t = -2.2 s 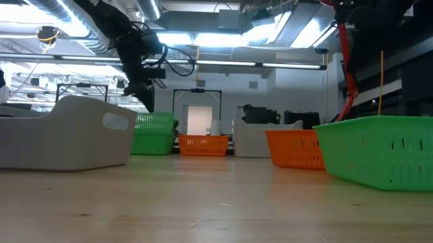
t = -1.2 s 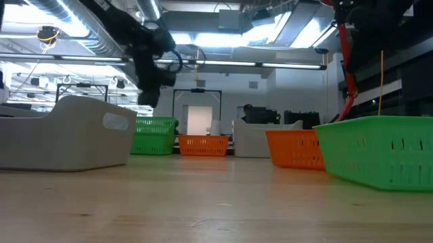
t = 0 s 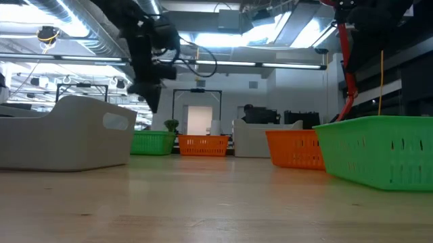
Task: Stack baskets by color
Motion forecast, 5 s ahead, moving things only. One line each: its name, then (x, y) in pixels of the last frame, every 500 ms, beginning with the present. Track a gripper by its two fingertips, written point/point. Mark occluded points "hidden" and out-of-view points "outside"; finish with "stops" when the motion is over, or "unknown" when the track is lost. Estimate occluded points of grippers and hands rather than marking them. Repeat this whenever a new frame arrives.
green plastic basket: (388, 153) (388, 153) (388, 153) (388, 153) (388, 153) (388, 153) (388, 153) (388, 153) (388, 153) (232, 148) (217, 148)
orange plastic basket: (310, 149) (310, 149) (310, 149) (310, 149) (310, 149) (310, 149) (310, 149) (310, 149) (310, 149) (273, 148) (272, 148)
robot's left gripper: (156, 112)/(156, 112) (137, 131)/(137, 131) (144, 140)/(144, 140) (134, 134)/(134, 134) (103, 141)/(103, 141) (193, 103)/(193, 103) (128, 91)/(128, 91) (122, 84)/(122, 84) (124, 88)/(124, 88) (139, 78)/(139, 78) (180, 69)/(180, 69)
robot's right gripper: (347, 72)/(349, 73) (347, 72)/(349, 73) (347, 72)/(349, 73) (347, 72)/(349, 73) (347, 72)/(349, 73) (347, 72)/(349, 73) (333, 79)/(333, 81) (397, 80)/(391, 86) outside (320, 145)/(320, 147) (364, 110)/(361, 110)

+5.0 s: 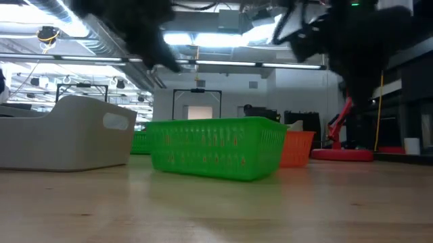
green plastic basket: (217, 148) (217, 148) (217, 148) (212, 131) (181, 72) (156, 93) (149, 109) (150, 116) (152, 124) stops
robot's left gripper: (180, 69)/(180, 69) (223, 88)/(221, 86) (230, 123)/(226, 122) (221, 160)/(220, 160) (185, 72)/(185, 72) (151, 93)/(151, 93) (147, 114)/(147, 114) (148, 115)/(148, 115) (151, 120)/(151, 120) (153, 110)/(151, 111) (162, 112)/(161, 115)
robot's right gripper: (364, 110)/(361, 110) outside outside outside outside outside outside stops

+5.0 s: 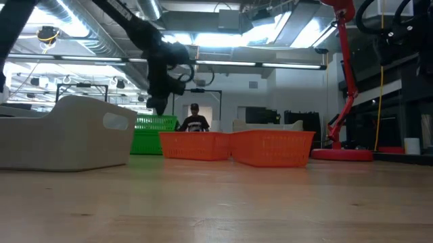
green plastic basket: (153, 126) (152, 132) (152, 139) (151, 139) (150, 139) stops
orange plastic basket: (197, 146) (197, 146) (197, 146) (197, 146) (197, 146) (197, 146) (197, 146) (195, 146) (187, 145) (180, 145) (169, 145)
orange plastic basket: (272, 148) (272, 148) (272, 148) (272, 148) (272, 148) (272, 148) (272, 148) (269, 148) (257, 148) (244, 147) (228, 147)
robot's left gripper: (162, 112)/(161, 115) (160, 125)/(160, 128) (161, 114)/(160, 116) (147, 130)/(146, 130) (144, 136)/(144, 137) (143, 133)/(143, 133) (100, 107)/(99, 105) (59, 104)/(58, 102) (84, 100)/(83, 100) (97, 98)/(97, 98) (100, 97)/(100, 97)
robot's right gripper: outside outside outside outside outside outside (342, 111)/(342, 113) (271, 80)/(271, 84) (276, 119)/(278, 119) (231, 150)/(234, 150) (175, 106)/(177, 108)

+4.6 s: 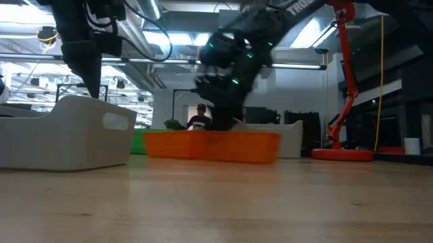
orange plastic basket: (178, 145) (167, 145) (156, 144) (154, 144) hidden hidden hidden (154, 144) stops
orange plastic basket: (242, 147) (225, 147) (209, 147) (206, 146) hidden hidden hidden hidden hidden hidden hidden
grey bin with handles: (55, 134) (55, 134) (55, 134) (55, 134) (159, 139) (194, 140) (204, 140) (212, 140) stops
robot's left gripper: (98, 98)/(98, 98) (100, 97)/(100, 97) (53, 102)/(51, 101) (45, 96)/(45, 95) (199, 117)/(199, 117) (123, 72)/(123, 72) (87, 94)/(87, 94) (119, 79)/(119, 79) (113, 97)/(113, 97) (111, 97)/(111, 97) (109, 98)/(109, 98)
robot's right gripper: (209, 142)/(212, 143) (165, 93)/(167, 96) (200, 94)/(201, 96) (302, 86)/(301, 84) (382, 86)/(380, 84) (385, 97)/(380, 98) (282, 55)/(280, 60) (221, 33)/(221, 39) (191, 54)/(194, 61) (179, 31)/(183, 40) (176, 36)/(185, 58)

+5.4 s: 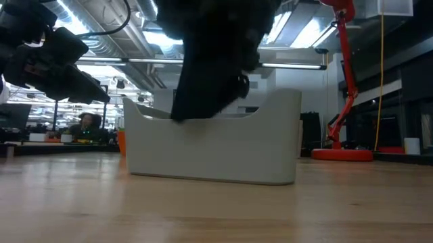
grey bin with handles: (212, 140) (214, 140) (221, 89) (229, 26) (260, 82) (263, 104) (263, 112) (263, 115) (264, 123) (265, 130) (265, 130)
robot's right gripper: (176, 118)/(188, 127) (202, 161)/(216, 164) (217, 121)/(218, 122) (246, 30)/(246, 30) (270, 88)/(270, 88) (277, 116)/(277, 116) (272, 120)/(271, 120) (273, 120)/(271, 119) (272, 118)/(272, 116) (269, 114)/(269, 113) (224, 98)/(224, 99)

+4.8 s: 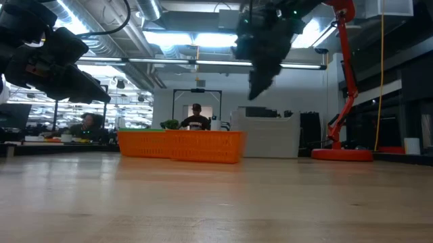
orange plastic basket: (206, 146) (206, 146) (206, 146) (206, 144) (201, 93) (190, 57) (196, 106) (205, 119) (207, 125) (205, 133) (199, 132)
robot's right gripper: (253, 96)/(252, 99) (214, 117)/(215, 117) (215, 135)/(217, 134) (217, 151)/(218, 151) (205, 93)/(205, 93) (198, 57)/(198, 57) (201, 107)/(201, 107) (215, 119)/(215, 119) (214, 119)/(214, 119) (212, 120)/(213, 118) (201, 116)/(200, 113)

